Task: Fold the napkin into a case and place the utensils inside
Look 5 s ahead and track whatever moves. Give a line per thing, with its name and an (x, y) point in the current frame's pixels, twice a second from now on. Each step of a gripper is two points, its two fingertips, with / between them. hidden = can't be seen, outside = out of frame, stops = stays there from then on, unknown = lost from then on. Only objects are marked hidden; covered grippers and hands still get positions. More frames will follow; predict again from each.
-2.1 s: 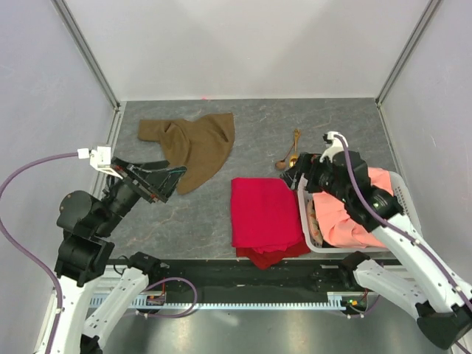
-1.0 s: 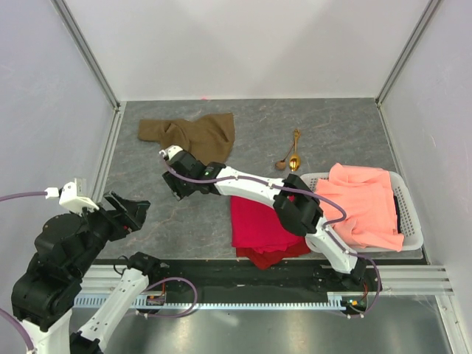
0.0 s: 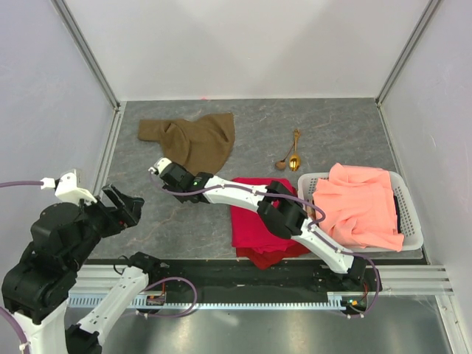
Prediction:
brown napkin: (193, 146) (192, 175) (194, 182) (195, 187) (195, 187) (194, 187) (190, 187) stops
robot's left gripper: (118, 206)/(142, 197) (142, 199)/(165, 186) (153, 195)/(168, 179) (150, 170)/(162, 163) (160, 166)/(160, 165) (131, 175)/(131, 175) (114, 205)/(120, 190) (158, 184)/(160, 180) (157, 210)/(159, 207) (154, 208)/(156, 204) (160, 143)/(160, 143)
robot's right gripper: (181, 192)/(181, 192) (208, 232)/(208, 232) (215, 212)/(225, 206) (211, 175)/(219, 175) (214, 161)/(219, 162) (223, 157)/(226, 157) (225, 152)/(227, 152) (208, 150)/(208, 150) (213, 153)/(213, 153) (222, 141)/(222, 141) (214, 139)/(218, 140)

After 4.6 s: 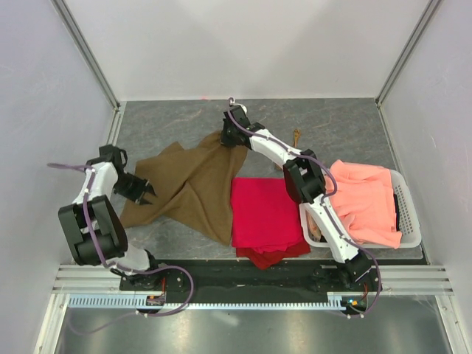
brown napkin: (189, 187) (189, 187) (188, 185) (185, 182) (184, 179) (186, 179) (184, 178) (178, 171) (178, 171) (178, 171) (175, 174)
robot's left gripper: (153, 202)/(156, 197) (162, 142)/(162, 142) (176, 148)/(176, 148) (166, 137)/(166, 137) (149, 128)/(149, 128) (162, 154)/(162, 154) (161, 179)/(161, 179) (146, 168)/(146, 168) (145, 181)/(145, 181) (149, 189)/(149, 189) (143, 208)/(143, 208)
robot's right gripper: (221, 142)/(221, 142) (215, 139)/(216, 140) (213, 179)/(213, 179) (214, 192)/(214, 192) (213, 189)/(213, 189) (233, 144)/(233, 144) (235, 148)/(235, 148) (226, 137)/(226, 137) (210, 145)/(216, 144) (206, 198)/(211, 195) (213, 206)/(218, 204)

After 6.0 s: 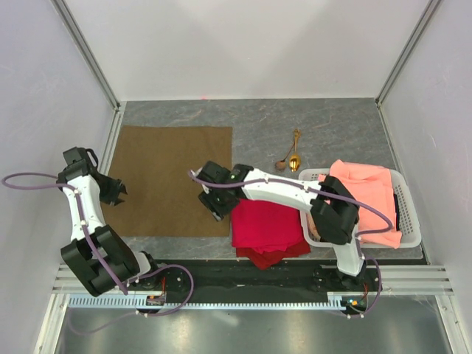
brown napkin: (170, 181) (170, 181) (170, 181) (170, 181) (170, 181) (170, 181) (170, 181) (170, 181) (169, 180) (168, 179) (155, 174)
robot's left gripper: (123, 199)/(125, 194) (129, 203)/(130, 199) (130, 202)/(133, 196) (130, 203)/(134, 195) (120, 209)/(123, 198) (105, 223)/(107, 213) (96, 231)/(98, 223) (95, 234)/(98, 224) (98, 238)/(101, 228) (99, 233)/(99, 233) (97, 210)/(97, 210)
robot's right gripper: (217, 219)/(225, 212) (224, 236)/(228, 231) (221, 235)/(224, 231) (223, 238)/(226, 233) (224, 233)/(224, 233) (223, 225)/(223, 225) (226, 230)/(226, 230) (227, 229)/(227, 229) (227, 228)/(227, 228) (227, 225)/(227, 225) (228, 217)/(228, 217)

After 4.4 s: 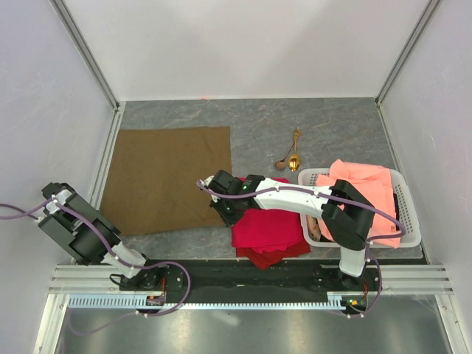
brown napkin: (169, 180) (158, 176) (145, 171) (143, 167) (158, 182) (161, 193) (163, 182) (163, 193) (164, 199) stops
robot's left gripper: (99, 234)/(99, 233) (101, 222)/(101, 222) (68, 163)/(68, 163) (40, 116)/(40, 116) (40, 123)/(40, 123) (75, 142)/(75, 142) (85, 138)/(85, 138) (90, 175)/(90, 175) (91, 205)/(91, 205) (98, 216)/(98, 216) (97, 217)/(97, 217)
robot's right gripper: (227, 225)/(227, 225) (232, 225)/(232, 225) (216, 189)/(216, 189) (232, 178)/(232, 178) (257, 135)/(257, 135) (230, 129)/(230, 129) (224, 122)/(224, 122) (220, 168)/(220, 168) (228, 196)/(228, 196) (229, 203)/(229, 203) (228, 209)/(228, 209)

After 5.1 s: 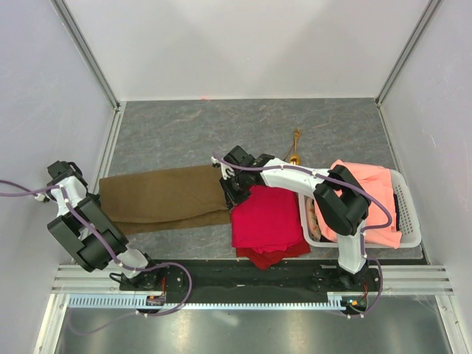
brown napkin: (164, 199) (164, 199) (164, 199) (164, 200) (164, 200) (165, 200) (166, 196) (174, 181) (192, 165) (211, 158) (211, 158)
robot's left gripper: (96, 217)/(96, 217) (96, 217)/(96, 217) (94, 218)/(94, 218) (93, 221)/(93, 219) (90, 224)/(93, 217) (115, 218)/(115, 218) (136, 217)/(136, 216) (143, 206)/(143, 205) (172, 186)/(173, 185) (160, 186)/(163, 183) (156, 198)/(160, 195)
robot's right gripper: (228, 209)/(228, 209) (228, 210)/(228, 210) (227, 211)/(227, 211) (226, 214)/(227, 214) (219, 214)/(228, 209) (211, 216)/(215, 215) (214, 216)/(216, 215) (219, 176)/(221, 175) (245, 159)/(248, 158) (254, 155)/(264, 155) (240, 164)/(251, 163)

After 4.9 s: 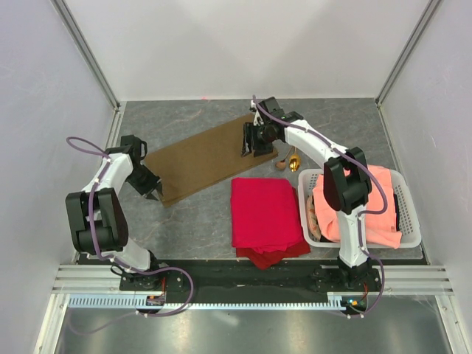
robot's left gripper: (158, 198)/(161, 195) (158, 197)/(161, 194) (161, 198)/(164, 195) (162, 199)/(163, 198) (164, 195)/(164, 195) (167, 199)/(167, 199) (172, 212)/(172, 212) (173, 213)/(173, 213) (173, 210)/(173, 210) (170, 201)/(170, 201) (170, 201)/(170, 201)
robot's right gripper: (242, 155)/(253, 155) (242, 167)/(253, 167) (241, 166)/(252, 166) (241, 167)/(252, 167) (241, 167)/(252, 167) (238, 170)/(248, 170) (247, 154)/(254, 156) (238, 165)/(243, 165) (190, 200)/(190, 200) (183, 213)/(183, 213) (185, 214)/(185, 214)

